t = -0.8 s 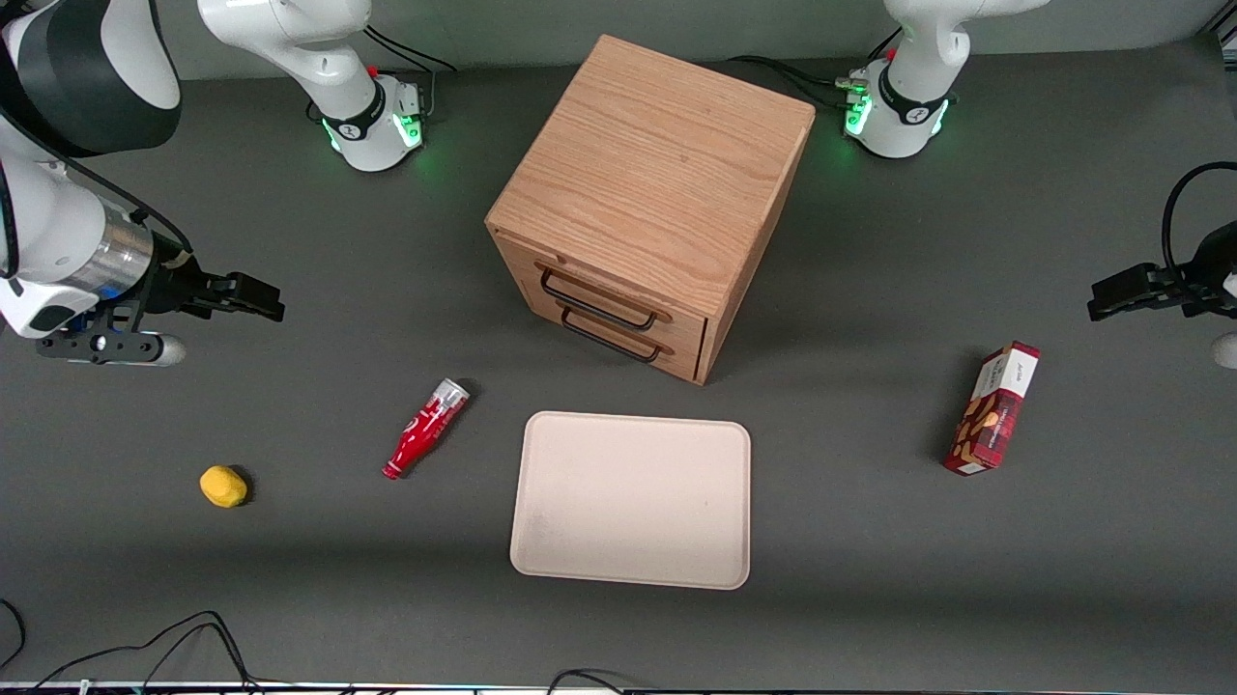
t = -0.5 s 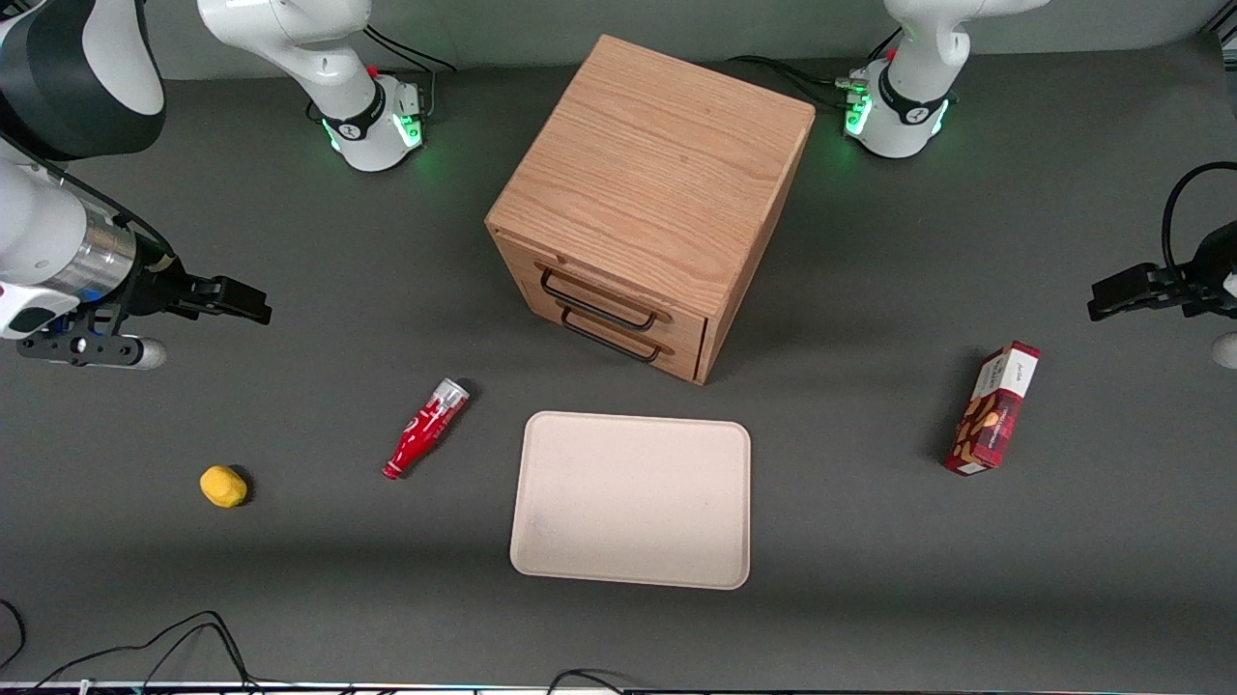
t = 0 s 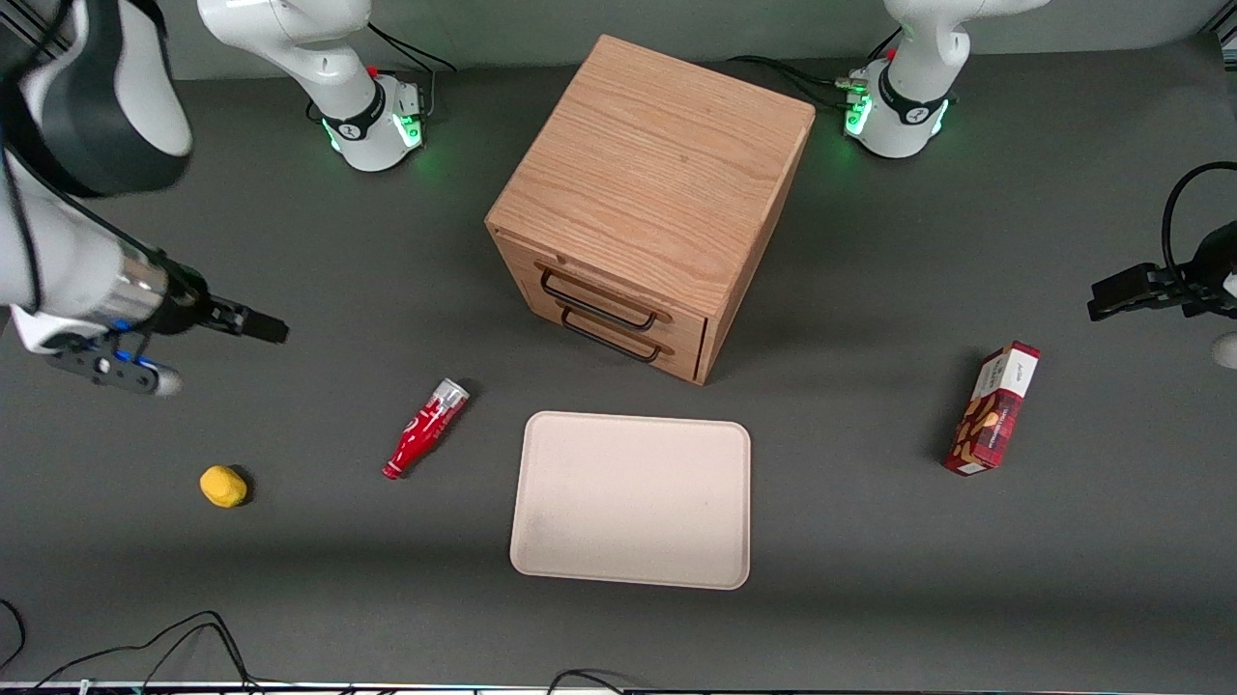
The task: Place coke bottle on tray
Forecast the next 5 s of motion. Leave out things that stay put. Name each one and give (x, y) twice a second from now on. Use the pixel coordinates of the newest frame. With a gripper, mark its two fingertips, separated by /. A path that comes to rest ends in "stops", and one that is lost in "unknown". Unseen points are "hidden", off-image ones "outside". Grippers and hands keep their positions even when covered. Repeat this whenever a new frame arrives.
red coke bottle: (427, 427) (427, 427) (427, 427) (427, 427) (429, 428) (430, 430) (406, 422) (337, 375) (284, 351) (404, 446) (501, 485)
gripper: (223, 317)/(283, 334) (373, 396)/(418, 425) (407, 404)/(446, 434) (417, 410)/(454, 440) (419, 413)/(452, 440) (427, 419)/(447, 436) (410, 414)/(432, 432) (341, 362)/(367, 384) (274, 324)/(306, 347) (400, 431)/(432, 449) (502, 478)/(533, 485)

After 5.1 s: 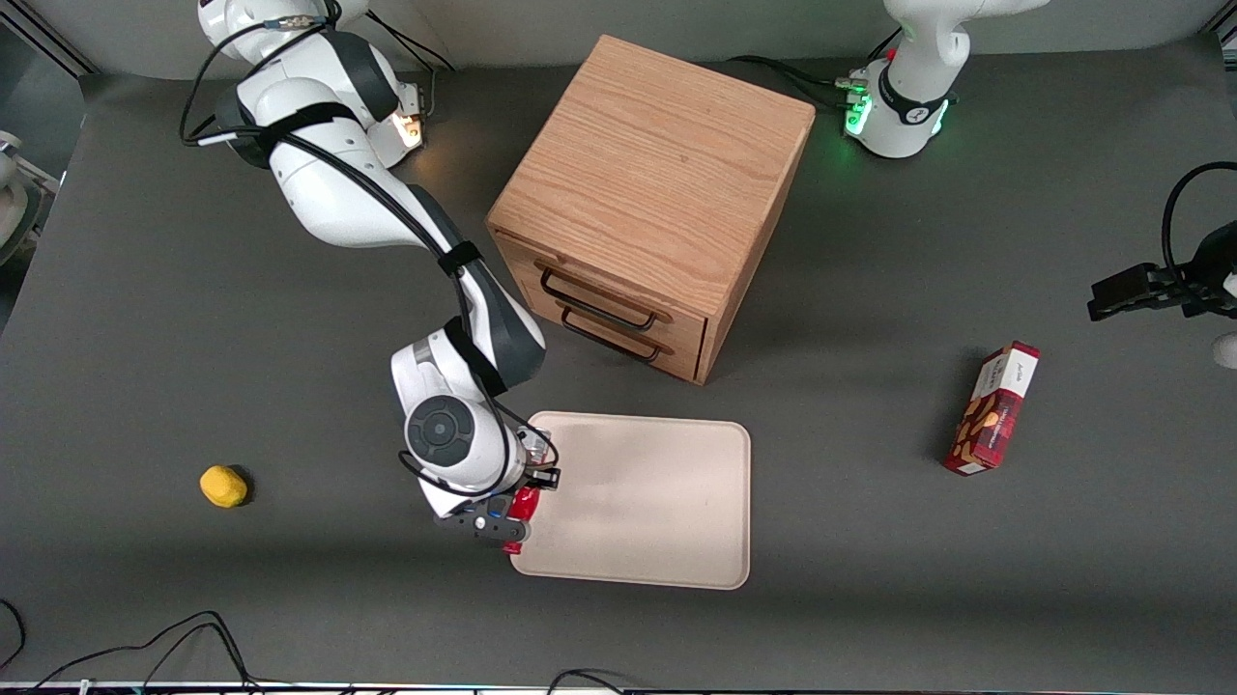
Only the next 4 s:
red coke bottle: (526, 492) (537, 488) (537, 490) (540, 493) (549, 494) (560, 494) stops
gripper: (514, 477)/(545, 483) (526, 477)/(556, 481) (522, 480)/(553, 484) (509, 481)/(561, 487) (507, 479)/(559, 486) (494, 475)/(549, 483) (438, 448)/(498, 460) (301, 369)/(365, 380) (169, 274)/(237, 278)

